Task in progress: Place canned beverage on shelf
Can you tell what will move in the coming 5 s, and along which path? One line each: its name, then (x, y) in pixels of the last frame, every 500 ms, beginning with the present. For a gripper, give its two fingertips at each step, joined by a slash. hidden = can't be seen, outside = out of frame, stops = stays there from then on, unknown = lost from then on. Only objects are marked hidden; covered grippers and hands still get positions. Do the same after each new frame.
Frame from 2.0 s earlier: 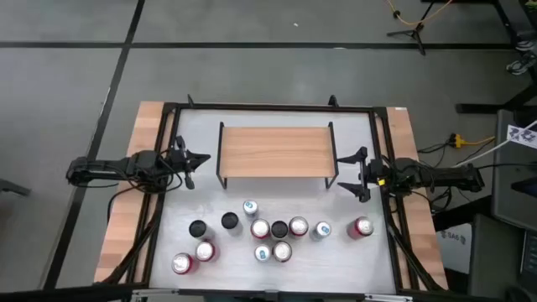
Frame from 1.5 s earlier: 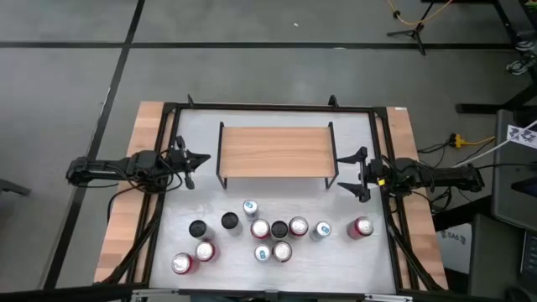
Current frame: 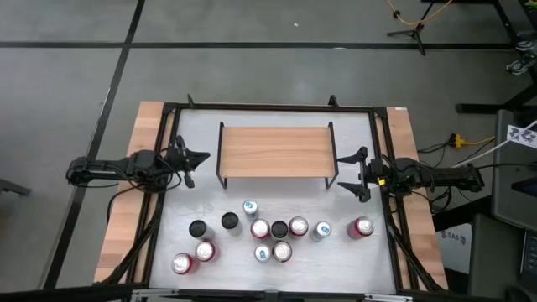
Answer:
robot's left gripper: (210, 154)/(211, 155) (209, 148)/(211, 158) (206, 145)/(207, 155) (215, 150)/(214, 161) (236, 163)/(236, 177) (241, 196)/(239, 211) (241, 205)/(238, 220) (240, 211)/(236, 226) (240, 211)/(236, 226) (237, 205)/(233, 227) (232, 208)/(227, 230)

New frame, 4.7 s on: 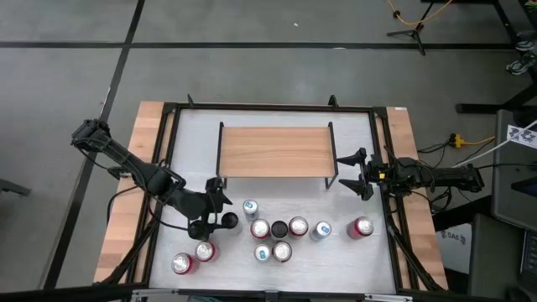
silver can with black top: (232, 224) (232, 224) (232, 224) (232, 224) (232, 224) (232, 224) (237, 222) (248, 205) (263, 167) (253, 142) (246, 139)
robot's left gripper: (232, 206)/(228, 227) (230, 207)/(226, 229) (233, 209)/(229, 231) (235, 213)/(232, 234) (238, 213)/(236, 234) (238, 215)/(237, 230) (243, 216)/(242, 231) (253, 195)/(254, 211) (262, 149)/(265, 165) (249, 124)/(255, 137) (245, 126)/(252, 138)
robot's right gripper: (338, 181)/(336, 162) (338, 181)/(336, 162) (338, 181)/(336, 162) (338, 181)/(336, 162) (338, 181)/(336, 162) (338, 181)/(336, 162) (340, 179)/(337, 162) (344, 176)/(339, 159) (352, 166)/(346, 149) (326, 157)/(329, 139) (284, 157)/(293, 135)

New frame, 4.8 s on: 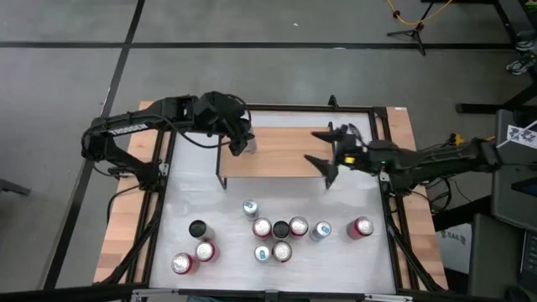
robot's left gripper: (246, 123)/(253, 135) (244, 127)/(251, 139) (243, 125)/(251, 138) (244, 125)/(251, 138) (243, 122)/(252, 138) (244, 118)/(253, 135) (239, 105)/(246, 125) (201, 118)/(211, 138) (214, 119)/(225, 136) (219, 118)/(231, 135) (220, 120)/(231, 136)
robot's right gripper: (302, 155)/(310, 135) (273, 155)/(282, 134) (270, 156)/(279, 135) (270, 157)/(279, 136) (270, 157)/(279, 136) (266, 160)/(274, 139) (262, 166)/(268, 145) (256, 174)/(259, 153) (255, 174)/(258, 152) (252, 173)/(255, 151) (251, 168)/(255, 146)

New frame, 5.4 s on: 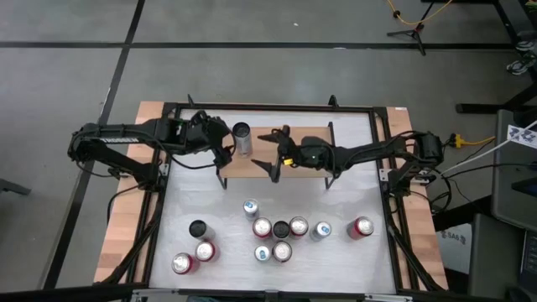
robot's right gripper: (251, 158)/(258, 137) (252, 153)/(257, 132) (248, 155)/(252, 133) (248, 161)/(249, 139) (248, 172)/(247, 149) (248, 176)/(247, 152) (253, 162)/(256, 138) (249, 164)/(252, 141) (249, 170)/(250, 147) (249, 167)/(252, 144) (250, 161)/(255, 139)

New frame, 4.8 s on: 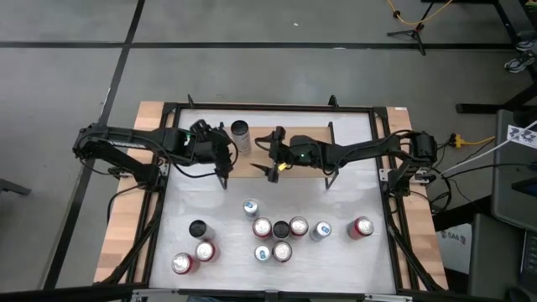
robot's left gripper: (221, 136)/(232, 153) (223, 130)/(234, 147) (220, 124)/(233, 140) (218, 123)/(230, 139) (219, 129)/(229, 147) (224, 135)/(234, 153) (243, 152)/(250, 170) (240, 122)/(249, 143) (236, 113)/(245, 134) (225, 120)/(232, 142) (219, 131)/(227, 150)

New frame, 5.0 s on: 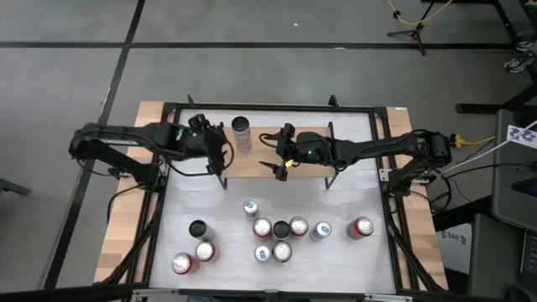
silver can with black top: (242, 134) (242, 134) (248, 133) (253, 130) (259, 127) (264, 125) (267, 125) (270, 125) stops
robot's left gripper: (219, 131)/(227, 150) (223, 125)/(233, 142) (231, 126)/(241, 143) (238, 121)/(248, 138) (243, 119)/(253, 135) (245, 122)/(255, 138) (242, 114)/(253, 130) (250, 116)/(260, 131) (249, 115)/(260, 130) (251, 135)/(259, 154) (253, 172)/(256, 192)
robot's right gripper: (259, 161)/(264, 138) (259, 160)/(264, 138) (259, 160)/(265, 137) (262, 156)/(269, 135) (263, 156)/(270, 135) (271, 157)/(277, 136) (276, 144)/(284, 123) (277, 140)/(285, 120) (279, 142)/(287, 121) (286, 148)/(293, 127) (286, 165)/(291, 142)

